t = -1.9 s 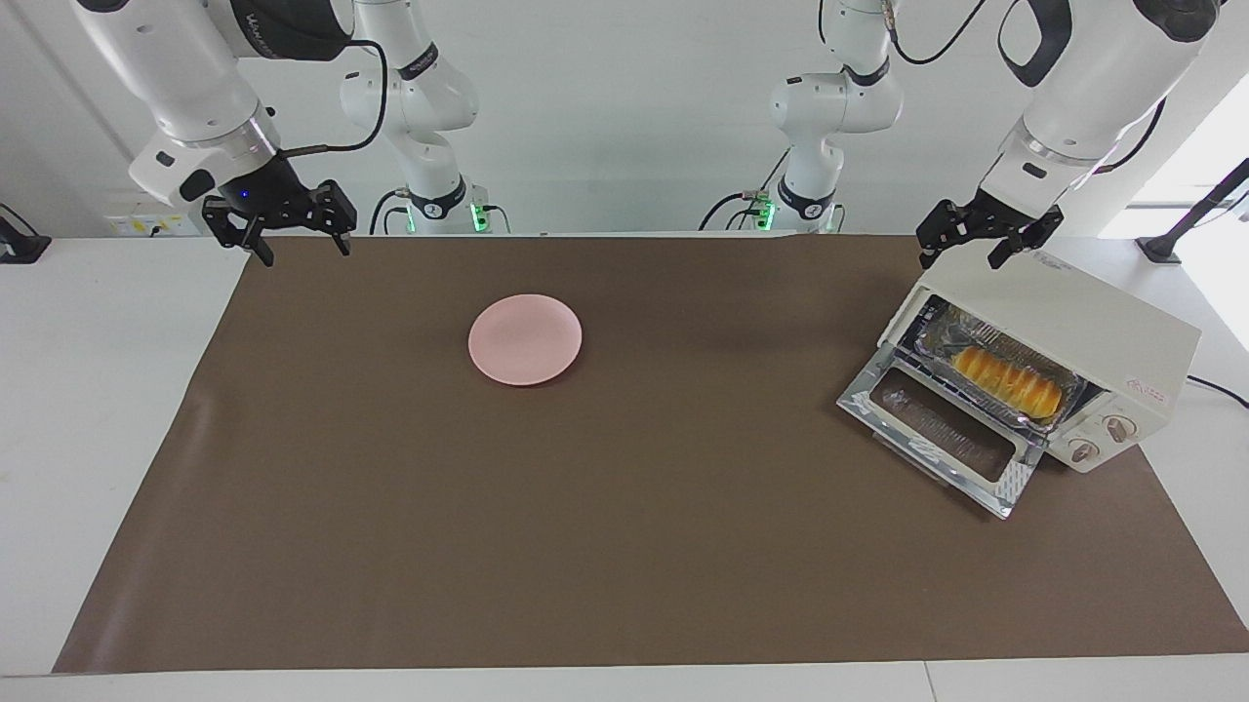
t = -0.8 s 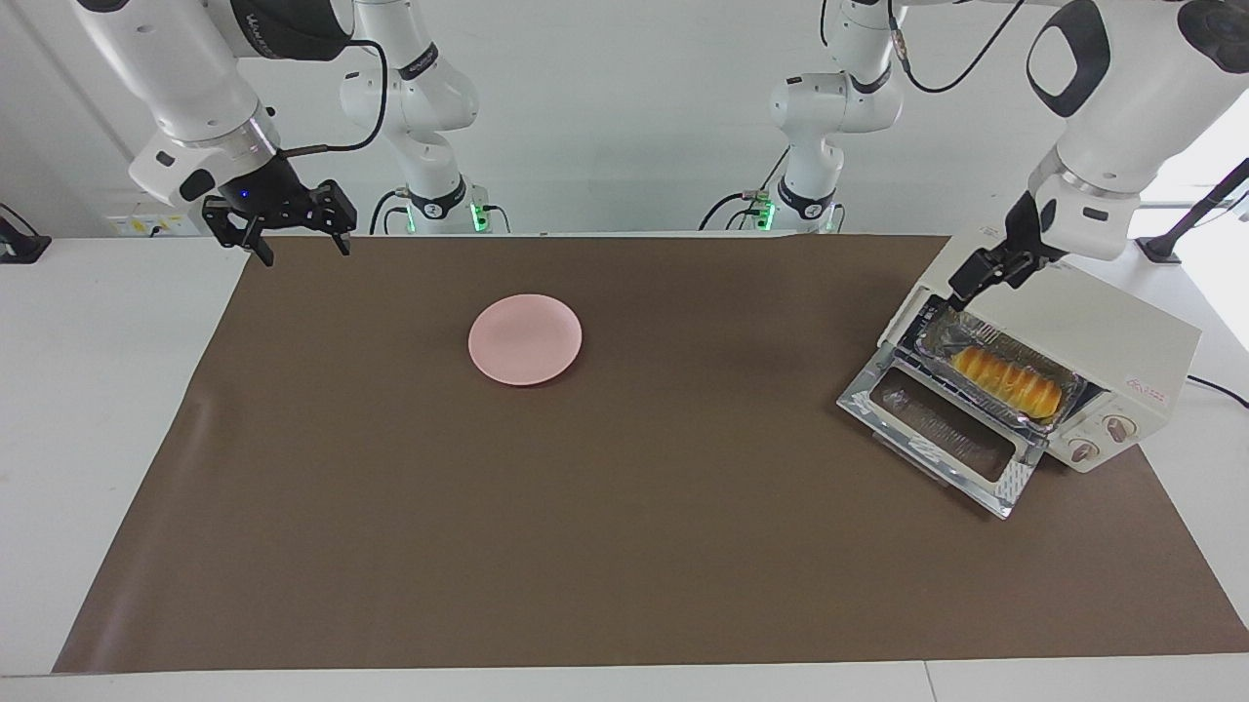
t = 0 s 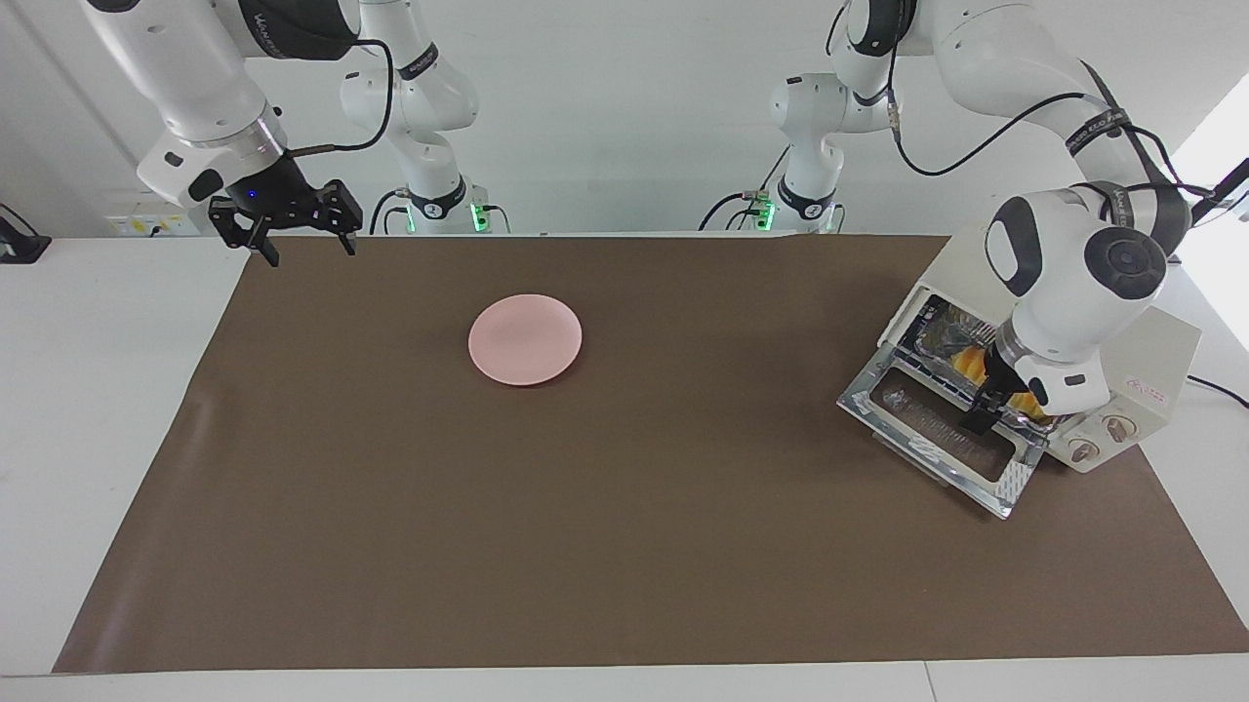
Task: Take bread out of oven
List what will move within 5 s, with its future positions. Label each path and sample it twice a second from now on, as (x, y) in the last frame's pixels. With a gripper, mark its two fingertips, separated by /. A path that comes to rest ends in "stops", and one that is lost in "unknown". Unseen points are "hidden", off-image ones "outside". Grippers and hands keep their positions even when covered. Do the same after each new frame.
yellow ridged bread loaf: (1007, 382) (1007, 382) (1007, 382) (994, 406) (816, 411) (686, 416) (673, 420) stops
aluminium foil tray: (995, 369) (995, 369) (995, 369) (979, 390) (818, 394) (696, 400) (680, 404) stops
robot's left gripper: (974, 426)/(997, 379) (948, 417)/(970, 374) (947, 411)/(959, 388) (947, 409)/(948, 408) (742, 404)/(743, 403) (647, 394)/(648, 394) (637, 403)/(669, 402) (776, 368)/(834, 353) (926, 305)/(983, 288) (922, 292)/(981, 281) (924, 290)/(984, 280)
robot's right gripper: (279, 260)/(350, 250) (276, 260)/(347, 250) (276, 258)/(346, 248) (275, 258)/(346, 248) (277, 258)/(347, 248) (277, 258)/(347, 249) (279, 259)/(349, 249) (338, 270)/(407, 265) (485, 328)/(547, 329) (604, 366)/(658, 375) (606, 389)/(657, 400)

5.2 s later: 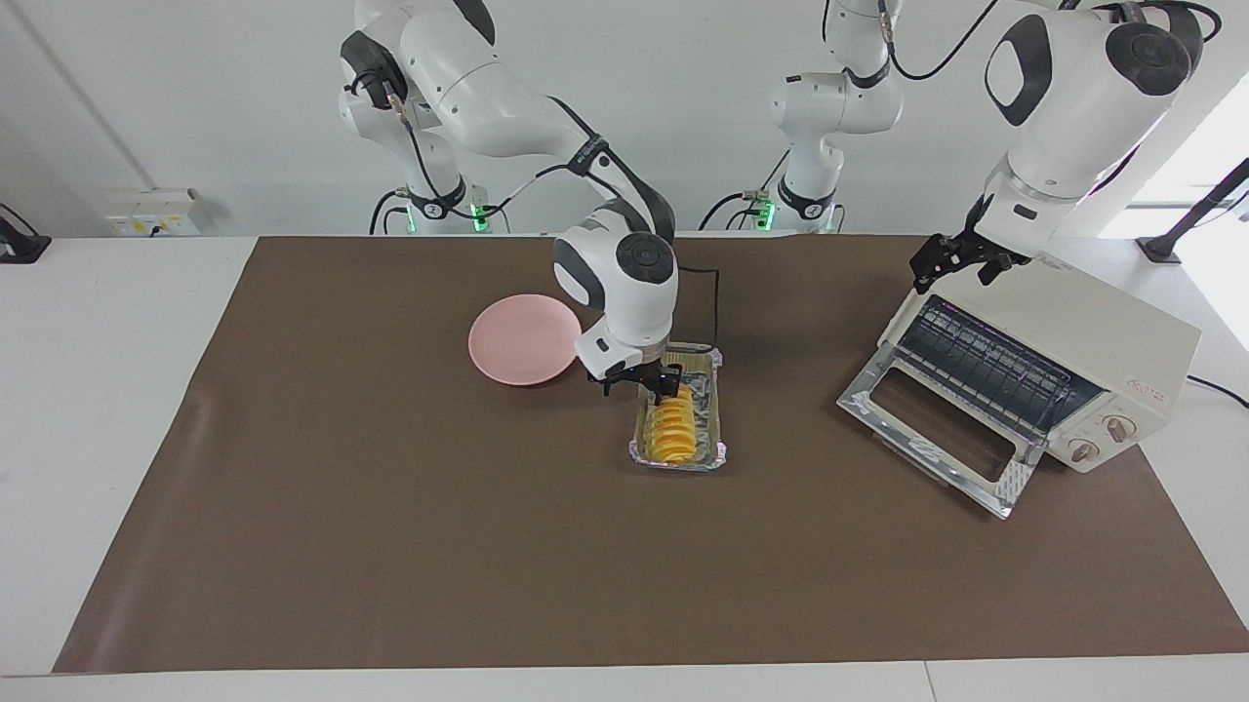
yellow ridged bread loaf: (673, 421) (668, 423) (644, 439) (535, 480) (488, 499) (482, 501) (482, 501) (481, 502) (476, 504) (469, 502) (471, 462)
aluminium foil tray: (677, 406) (672, 407) (653, 426) (541, 463) (490, 481) (482, 484) stops
robot's right gripper: (609, 393)/(656, 402) (635, 403)/(641, 405) (623, 409)/(624, 409) (500, 452)/(501, 452) (450, 482)/(451, 481) (429, 465)/(463, 463) (423, 449)/(483, 444) (447, 477)/(505, 472) (460, 494)/(488, 492) (467, 489)/(473, 489) (462, 457)/(468, 457)

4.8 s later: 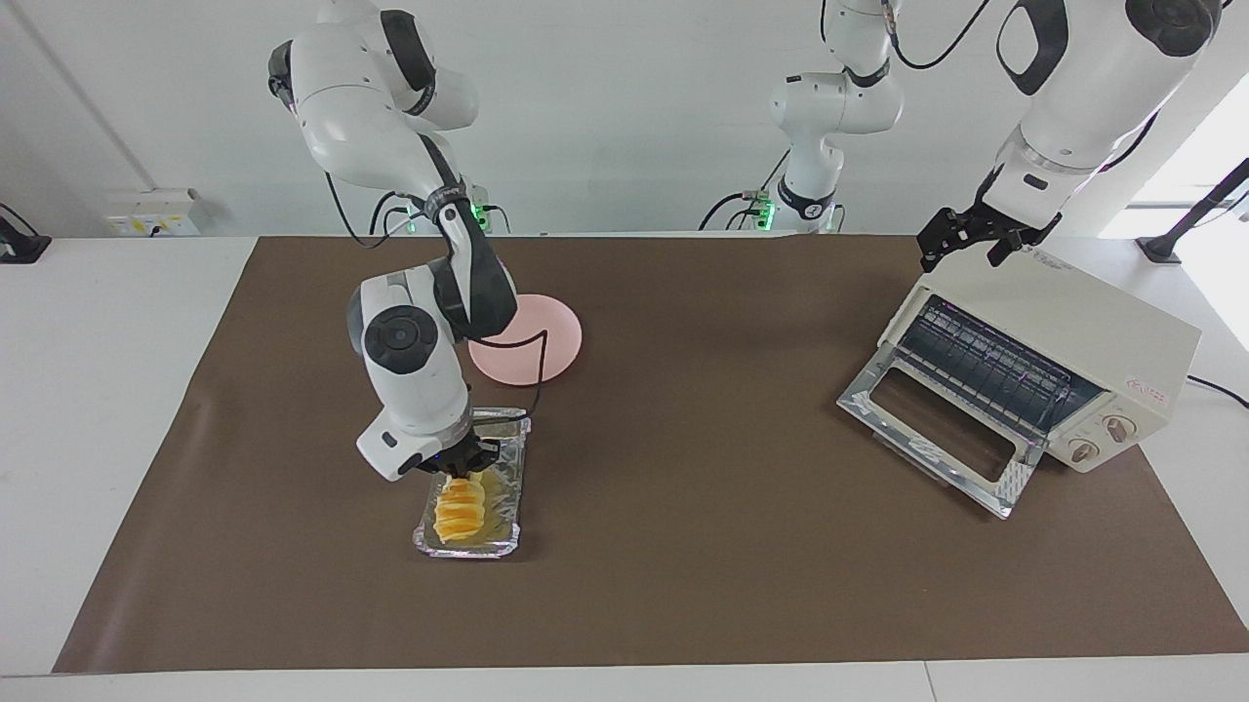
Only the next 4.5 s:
yellow ridged bread loaf: (463, 497) (484, 408) (515, 344) (526, 329) stops
robot's right gripper: (459, 478)/(465, 478) (471, 394)/(477, 394) (517, 315)/(522, 315) (526, 312)/(530, 312) (520, 321)/(530, 322) (500, 317)/(549, 319) (391, 315)/(453, 313) (330, 249)/(399, 242) (280, 236)/(353, 227) (297, 258)/(367, 250)

